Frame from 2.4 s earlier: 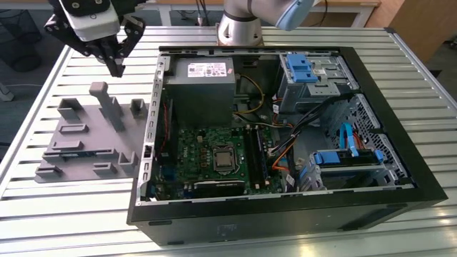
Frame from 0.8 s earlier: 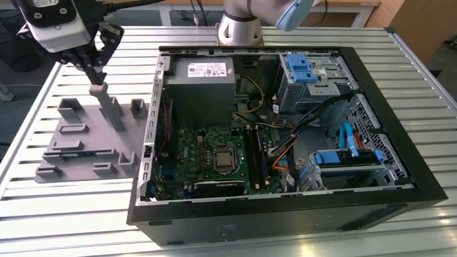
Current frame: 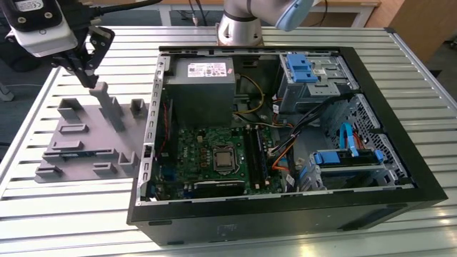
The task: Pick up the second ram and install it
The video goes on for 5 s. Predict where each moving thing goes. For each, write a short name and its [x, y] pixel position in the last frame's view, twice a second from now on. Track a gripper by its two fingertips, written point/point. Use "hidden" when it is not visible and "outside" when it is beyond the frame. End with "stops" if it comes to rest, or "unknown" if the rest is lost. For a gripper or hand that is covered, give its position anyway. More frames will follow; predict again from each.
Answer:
gripper: [94, 87]/[93, 87] [93, 87]/[92, 87] [92, 87]/[92, 87] [91, 87]/[91, 87] [90, 87]/[90, 87] [88, 87]/[88, 87] [85, 87]/[85, 87] [83, 87]/[83, 87] [80, 88]/[80, 87] [77, 88]/[77, 88] [74, 88]/[74, 88]

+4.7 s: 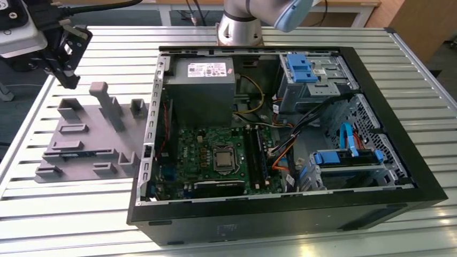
gripper: [76, 88]/[75, 88] [73, 88]/[73, 88] [70, 88]/[70, 88] [67, 88]/[67, 88] [64, 88]/[64, 88] [61, 88]/[61, 88] [59, 88]/[59, 88] [58, 88]/[57, 88] [54, 88]/[54, 88] [50, 88]/[50, 88] [45, 88]/[45, 88]

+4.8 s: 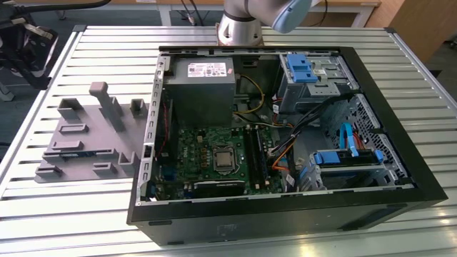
gripper: [47, 88]/[46, 88] [42, 88]/[42, 88] [39, 88]/[38, 88] stops

